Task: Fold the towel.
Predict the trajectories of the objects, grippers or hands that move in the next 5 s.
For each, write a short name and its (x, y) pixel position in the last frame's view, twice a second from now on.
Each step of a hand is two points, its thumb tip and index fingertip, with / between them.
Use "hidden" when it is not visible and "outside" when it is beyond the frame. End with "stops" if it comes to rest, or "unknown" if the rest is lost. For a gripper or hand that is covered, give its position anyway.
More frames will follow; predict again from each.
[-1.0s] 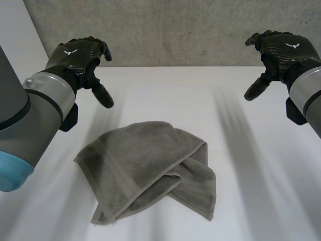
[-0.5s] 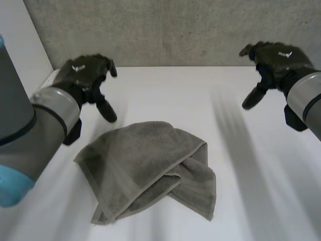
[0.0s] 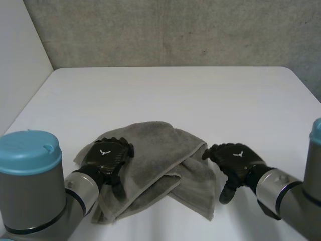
grey towel: (146, 168) (146, 168) (146, 170) (146, 171) (147, 172) (149, 172) (183, 33) (163, 128) (161, 136) stops
left hand: (122, 197)/(131, 155) (124, 201)/(133, 162) (117, 177)/(127, 160) (126, 183)/(132, 161) (132, 186)/(139, 167) (124, 155)/(130, 139) outside (99, 124)/(105, 113) (102, 151)/(109, 126) (106, 162)/(112, 126) (118, 164)/(121, 129)
right hand: (224, 201)/(204, 158) (218, 201)/(203, 172) (205, 190)/(197, 180) (204, 197)/(194, 178) (203, 198)/(193, 185) (202, 178)/(193, 171) outside (212, 151)/(204, 141) (227, 189)/(203, 156) (229, 172)/(219, 134) (226, 179)/(215, 146)

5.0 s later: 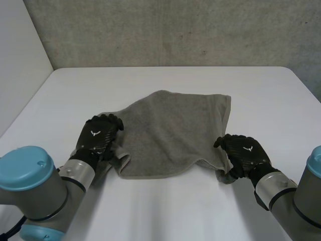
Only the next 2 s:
grey towel: (161, 137) (161, 137) (161, 137) (165, 134) (169, 131)
left hand: (118, 164)/(121, 129) (111, 162)/(115, 130) (95, 162)/(98, 135) (88, 162)/(91, 136) (80, 162)/(83, 138)
right hand: (226, 179)/(215, 146) (216, 175)/(210, 149) (216, 174)/(213, 157) (235, 159)/(231, 146) (255, 145)/(250, 135)

